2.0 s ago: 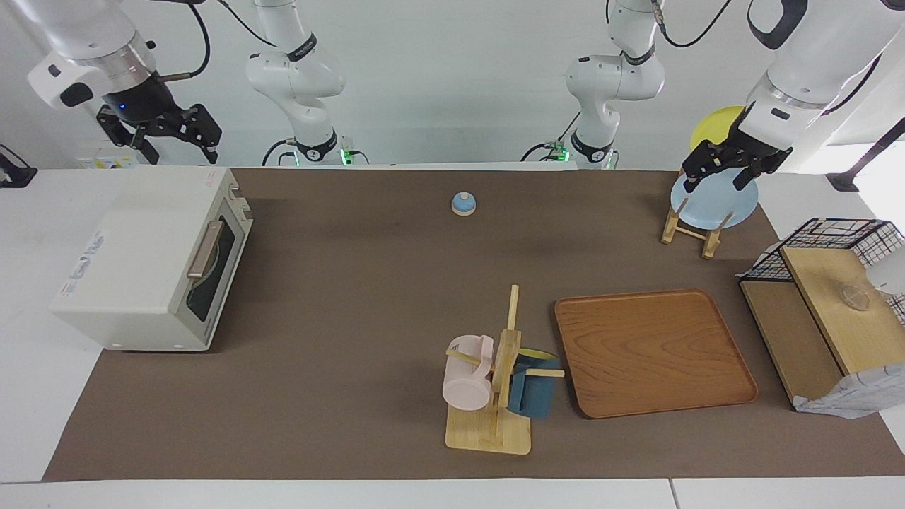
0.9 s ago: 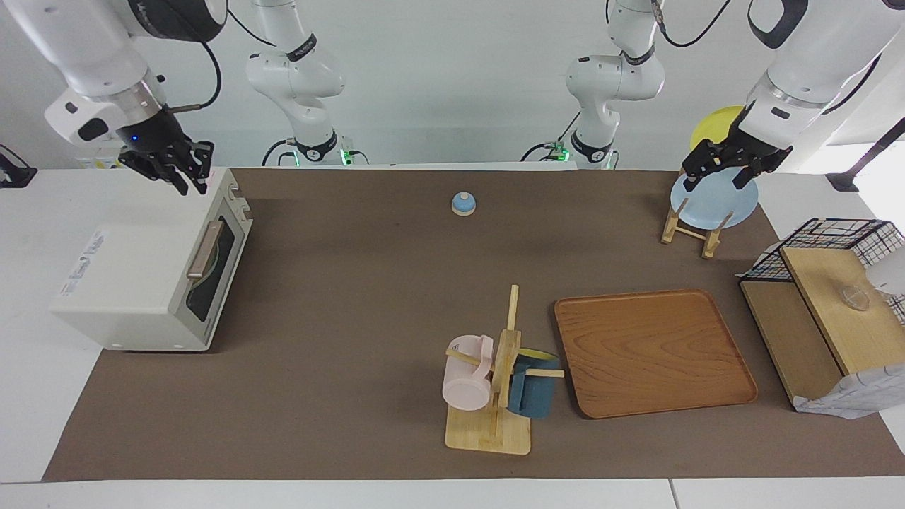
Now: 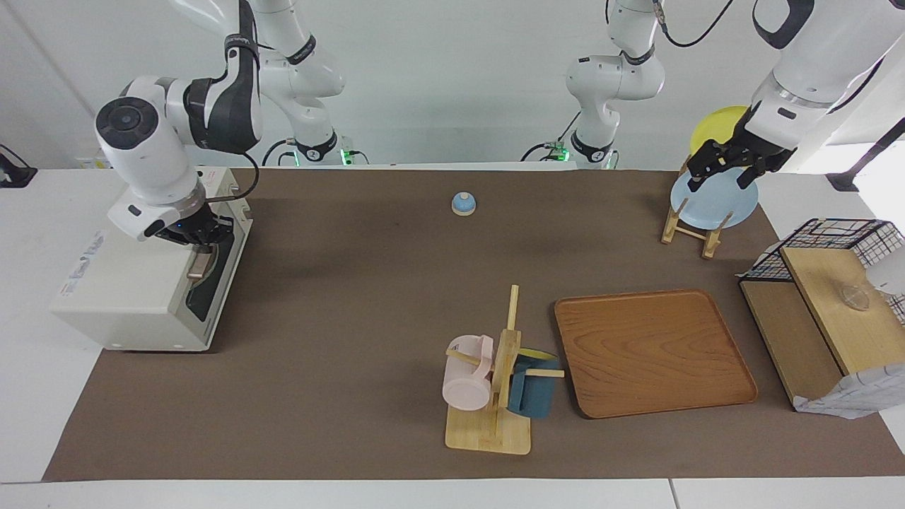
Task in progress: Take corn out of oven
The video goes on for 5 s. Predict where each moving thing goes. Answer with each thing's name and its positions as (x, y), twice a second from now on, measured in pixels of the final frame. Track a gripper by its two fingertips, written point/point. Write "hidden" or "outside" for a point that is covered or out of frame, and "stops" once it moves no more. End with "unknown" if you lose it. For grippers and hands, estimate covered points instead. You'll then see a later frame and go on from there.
oven door with glass window: (216, 269) (228, 272) (253, 283) (259, 288) stops
light green plate: hidden (206, 263) (207, 263) (210, 264) (211, 264) (213, 265) (213, 266) (217, 274) (317, 275) (420, 286) (461, 289)
yellow corn cob: hidden (211, 255) (211, 255) (219, 256) (221, 256) (223, 259) (223, 260) (225, 267) (304, 273) (404, 284) (451, 288)
robot's right gripper: (208, 249)/(208, 249) (238, 260)/(238, 260) (292, 303)/(293, 303) (299, 313)/(300, 313) (314, 296)/(322, 295) (260, 271)/(283, 273) (249, 271)/(270, 272) (257, 271)/(258, 271) (346, 266)/(347, 266) (481, 287)/(482, 287) (502, 290)/(512, 292)

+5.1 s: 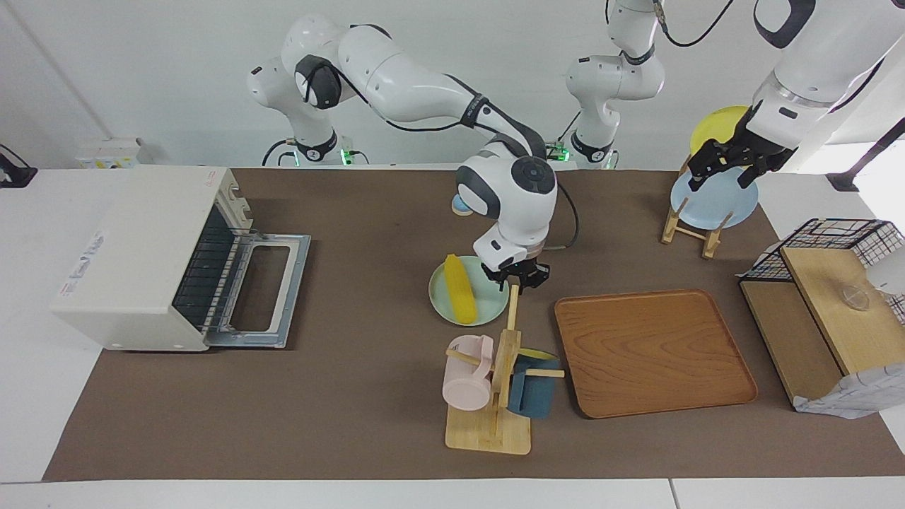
oven door with glass window: (260, 290) (260, 290) (260, 290) (260, 290) (260, 289) (247, 281) (220, 270) stops
yellow corn cob: (460, 288) (460, 288) (460, 288) (460, 288) (460, 288) (460, 288) (463, 289) (469, 290) (526, 289) (596, 298) (664, 332)
robot's left gripper: (697, 187)/(742, 184) (675, 189)/(718, 183) (562, 228)/(600, 221) (493, 266)/(529, 257) (452, 293)/(487, 282) (452, 302)/(486, 291) (452, 304)/(476, 297) (458, 303)/(478, 297) (519, 305)/(539, 299) (594, 314)/(618, 312) (655, 350)/(678, 347)
robot's right gripper: (501, 289)/(517, 292) (364, 276)/(404, 280) (330, 289)/(333, 289) (311, 290)/(312, 290) (302, 290)/(302, 290) (281, 272)/(281, 272) (216, 250)/(217, 250) (206, 247)/(206, 247) (218, 212)/(225, 212) (180, 182)/(231, 178) (162, 168)/(218, 166)

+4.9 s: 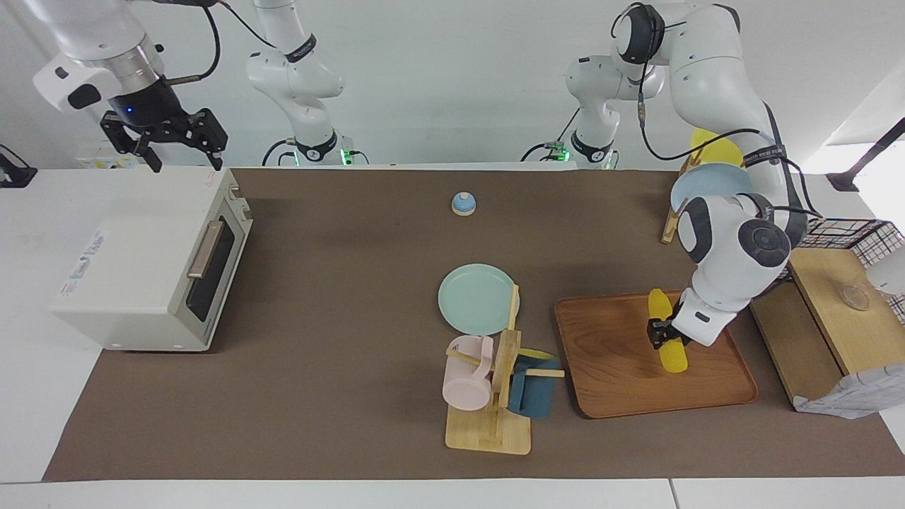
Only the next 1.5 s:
yellow corn cob: (666, 331) (652, 345) (642, 346) (642, 346)
robot's left gripper: (657, 346)/(681, 344) (642, 360)/(666, 358) (654, 287)/(698, 284) (698, 218)/(742, 212)

